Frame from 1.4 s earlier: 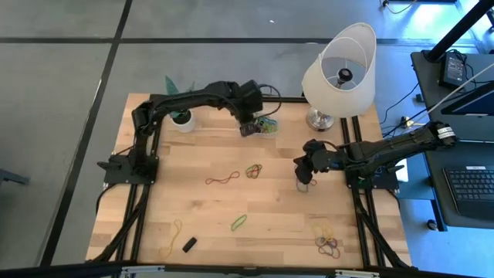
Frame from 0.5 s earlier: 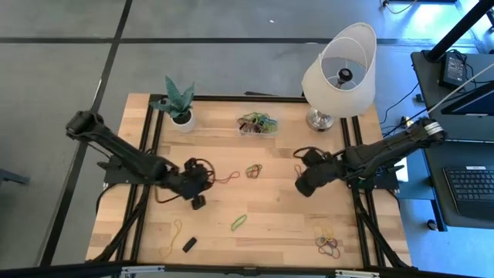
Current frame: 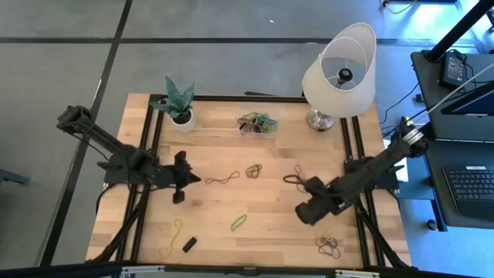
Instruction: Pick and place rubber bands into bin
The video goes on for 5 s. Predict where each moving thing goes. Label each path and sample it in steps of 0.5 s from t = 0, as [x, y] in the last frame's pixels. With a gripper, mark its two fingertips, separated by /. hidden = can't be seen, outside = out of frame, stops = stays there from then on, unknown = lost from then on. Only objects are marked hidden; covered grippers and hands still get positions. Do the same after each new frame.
robot's left gripper: [201, 180]/[201, 180] [208, 169]/[208, 169] [205, 171]/[205, 171] [197, 171]/[197, 171] [194, 170]/[194, 170] [194, 170]/[194, 170] [195, 167]/[195, 168] [199, 154]/[199, 154] [197, 144]/[197, 144] [196, 139]/[196, 139] [195, 139]/[195, 139]
robot's right gripper: [314, 208]/[316, 207] [322, 231]/[330, 228] [319, 236]/[328, 232] [323, 234]/[323, 234] [324, 227]/[324, 227] [313, 214]/[313, 214] [279, 172]/[279, 171] [250, 116]/[250, 116] [254, 112]/[254, 112] [254, 125]/[255, 123] [253, 122]/[257, 118]

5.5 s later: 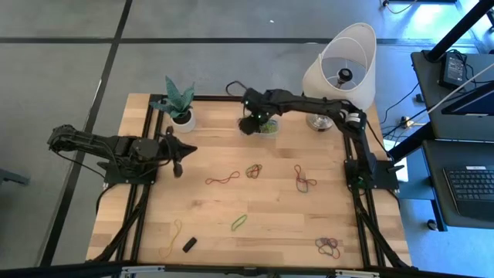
robot's left gripper: [198, 148]/[198, 148] [198, 156]/[198, 156] [210, 164]/[210, 164] [233, 190]/[233, 190] [236, 210]/[237, 212] [241, 214]/[244, 221] [241, 216]/[242, 220] [241, 216]/[241, 216] [245, 192]/[245, 192] [251, 139]/[251, 139] [256, 117]/[256, 117]
robot's right gripper: [250, 126]/[255, 122] [256, 145]/[256, 144] [281, 169]/[281, 169] [303, 191]/[303, 191] [307, 194]/[307, 193] [307, 194]/[307, 193] [307, 194]/[307, 193] [307, 193]/[307, 193] [307, 193]/[307, 193] [306, 193]/[306, 192] [302, 177]/[302, 177]

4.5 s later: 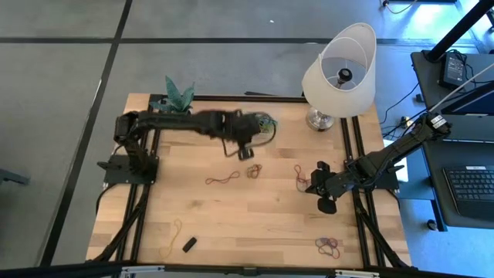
robot's left gripper: [251, 139]/[251, 139] [256, 117]/[256, 117] [256, 127]/[256, 128] [256, 118]/[256, 124] [247, 136]/[247, 137] [229, 179]/[229, 179] [213, 170]/[213, 170] [207, 162]/[207, 163] [204, 166]/[204, 166] stops
robot's right gripper: [306, 193]/[306, 192] [302, 177]/[302, 177] [300, 169]/[300, 169] [300, 168]/[300, 167] [300, 168]/[300, 167] [288, 168]/[289, 168] [258, 160]/[259, 158] [246, 167]/[250, 163] [249, 172]/[255, 169] [252, 172]/[253, 172] [250, 167]/[250, 167]

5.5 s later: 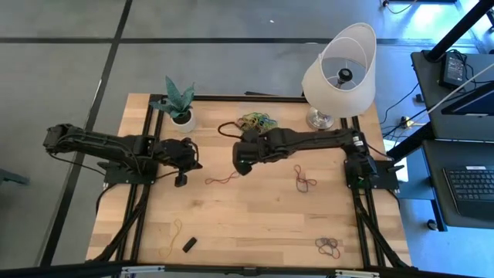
robot's left gripper: [202, 167]/[202, 168] [202, 167]/[202, 168] [202, 167]/[202, 167] [203, 165]/[203, 165] [203, 163]/[203, 163] [205, 161]/[205, 161] [205, 175]/[205, 175] [189, 213]/[189, 214] [170, 231]/[176, 234] [172, 238]/[176, 241] [177, 233]/[177, 233]
robot's right gripper: [253, 152]/[253, 152] [255, 130]/[255, 130] [260, 112]/[260, 112] [261, 126]/[263, 125] [256, 123]/[261, 120] [266, 142]/[269, 140] [293, 171]/[294, 168] stops

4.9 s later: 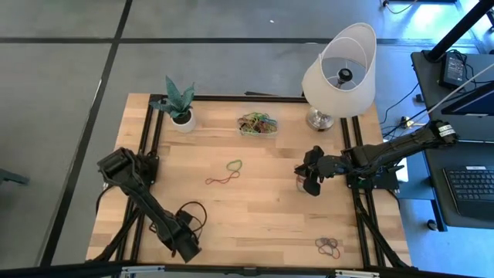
long yellow rubber band: hidden [174, 233] [174, 232] [174, 232] [174, 232] hidden hidden [242, 118] [253, 120] stops
robot's left gripper: [175, 238]/[176, 238] [187, 204]/[187, 204] [183, 205]/[186, 208] [177, 225]/[184, 229] [176, 230]/[177, 230] [187, 210]/[187, 210] [206, 170]/[206, 170] [234, 118]/[234, 118] [256, 107]/[256, 107] [251, 117]/[252, 119] [251, 109]/[253, 115]
robot's right gripper: [294, 173]/[295, 171] [294, 173]/[295, 170] [294, 173]/[295, 170] [294, 173]/[295, 170] [293, 173]/[294, 170] [292, 173]/[293, 170] [292, 172]/[293, 170] [292, 169]/[293, 166] [292, 163]/[293, 161] stops

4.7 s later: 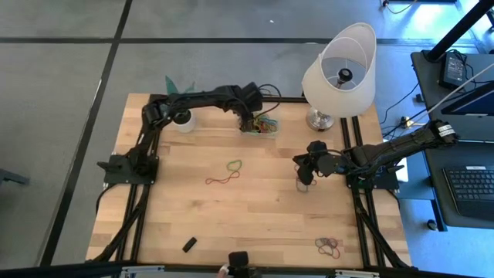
robot's left gripper: [251, 113]/[252, 117] [245, 116]/[247, 121] [237, 156]/[237, 156] [223, 174]/[223, 174] [210, 175]/[210, 175] [210, 177]/[210, 177] stops
robot's right gripper: [293, 160]/[294, 158] [293, 160]/[294, 158] [293, 160]/[294, 158] [297, 174]/[297, 174] [311, 214]/[312, 213] [319, 237]/[323, 231] [323, 241]/[326, 234] [319, 238]/[319, 237] [335, 234]/[335, 234] [342, 231]/[342, 231] [333, 224]/[333, 224]

